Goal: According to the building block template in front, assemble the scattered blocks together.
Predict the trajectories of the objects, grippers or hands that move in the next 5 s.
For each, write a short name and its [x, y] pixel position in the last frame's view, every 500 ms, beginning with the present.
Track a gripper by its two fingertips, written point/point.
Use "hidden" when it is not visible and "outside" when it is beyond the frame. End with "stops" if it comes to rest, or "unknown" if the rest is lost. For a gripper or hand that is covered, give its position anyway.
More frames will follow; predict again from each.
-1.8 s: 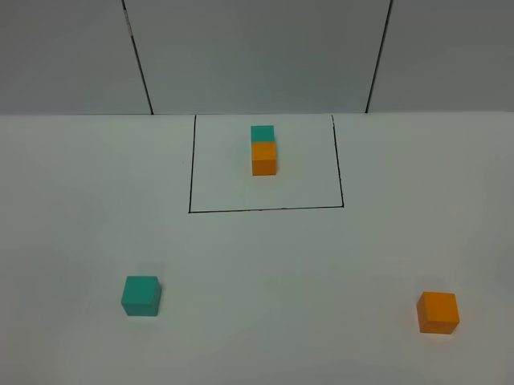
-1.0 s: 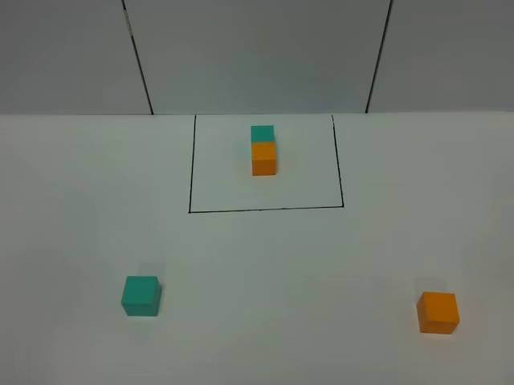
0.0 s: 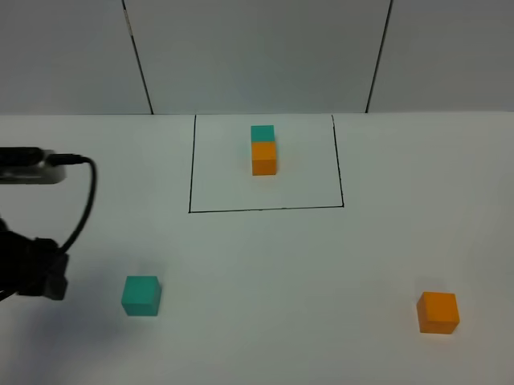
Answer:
teal cube: [141, 296] [141, 296] [141, 296] [141, 296] [141, 296] [141, 296] [141, 296] [141, 296] [144, 289] [159, 244] [192, 228]
left gripper: [0, 295]/[58, 298] [51, 287]/[113, 292] [93, 282]/[159, 288] [106, 291]/[171, 296] [112, 295]/[175, 299] [115, 294]/[174, 299] [117, 294]/[171, 298] [120, 296]/[168, 299] [126, 293]/[168, 298] [148, 243]/[182, 258] [188, 224]/[206, 247]

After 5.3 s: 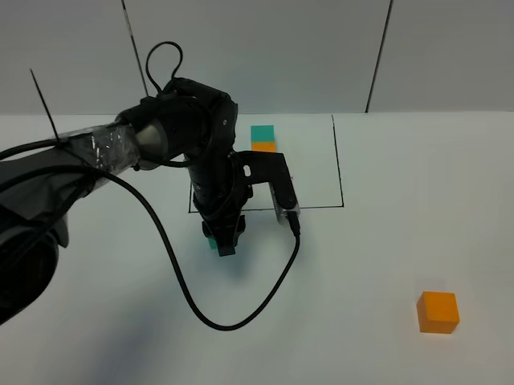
teal cube: [222, 231] [233, 245] stops
left gripper: [222, 228]/[227, 254] [234, 243]/[236, 270] [233, 244]/[231, 270] [233, 238]/[231, 273] [211, 214]/[217, 251] [133, 165]/[150, 184] [31, 107]/[59, 125] outside outside outside outside

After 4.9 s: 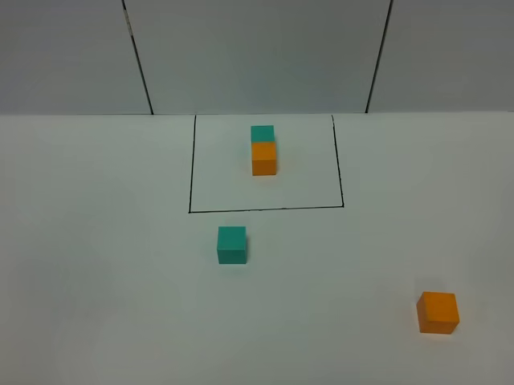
right gripper: outside outside outside outside outside outside [471, 350]/[512, 341] [431, 327]/[491, 320] [401, 312]/[477, 306] [402, 323]/[476, 318] [422, 329]/[459, 326]

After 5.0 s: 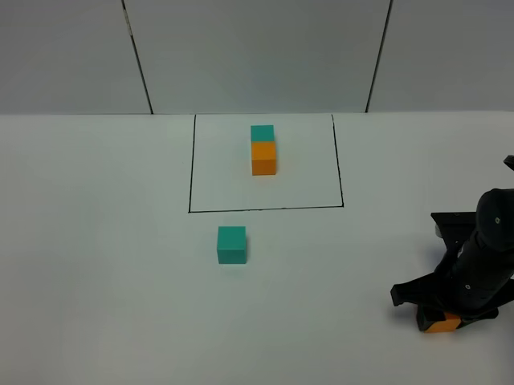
orange cube: [438, 313] [425, 278] [337, 246] [297, 248] [278, 247] [267, 246] [262, 244] stops
right gripper: [422, 329]/[459, 326] [402, 297]/[434, 279] [348, 279]/[344, 247] [312, 274]/[308, 246] [290, 278]/[288, 247] [280, 279]/[278, 247] [276, 278]/[274, 246] [274, 278]/[272, 246] [275, 278]/[272, 246] [272, 273]/[271, 240] [265, 234]/[272, 201]

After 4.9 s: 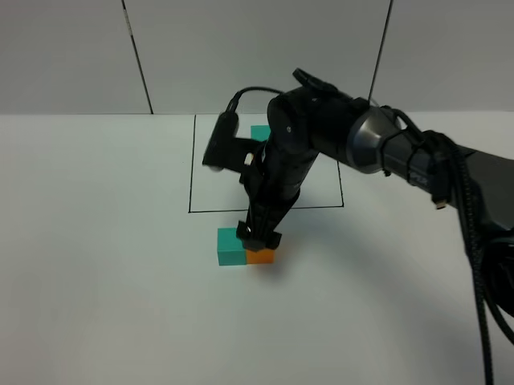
orange cube: [259, 245] [259, 245] [259, 245] [259, 245] [259, 245] [259, 245] [261, 248] [263, 254] [265, 259] [259, 248] [256, 241]
right gripper: [253, 249]/[265, 213] [325, 161]/[308, 141] [384, 224]/[367, 198] [391, 259]/[376, 228] [331, 257]/[324, 222] [271, 256]/[273, 217] [245, 262]/[251, 222] [238, 272]/[248, 233] [232, 282]/[244, 244] [233, 257]/[257, 237] [238, 237]/[272, 232]

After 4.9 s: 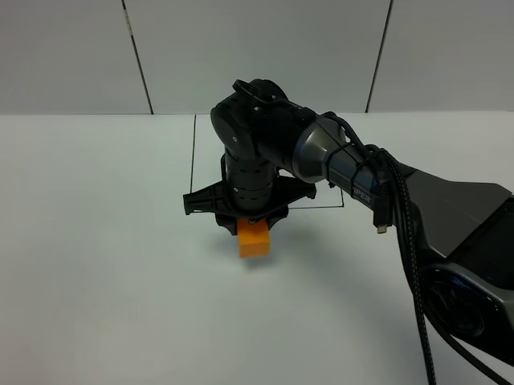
orange cube: [253, 237] [265, 252] [270, 259] [268, 261] stops
right gripper: [235, 233]/[269, 229] [248, 247]/[281, 243] [252, 255]/[285, 251] [251, 258]/[284, 254] [233, 252]/[292, 247] [243, 231]/[312, 215] [314, 179]/[384, 160] [401, 153]/[464, 144] [470, 170]/[510, 163] outside outside

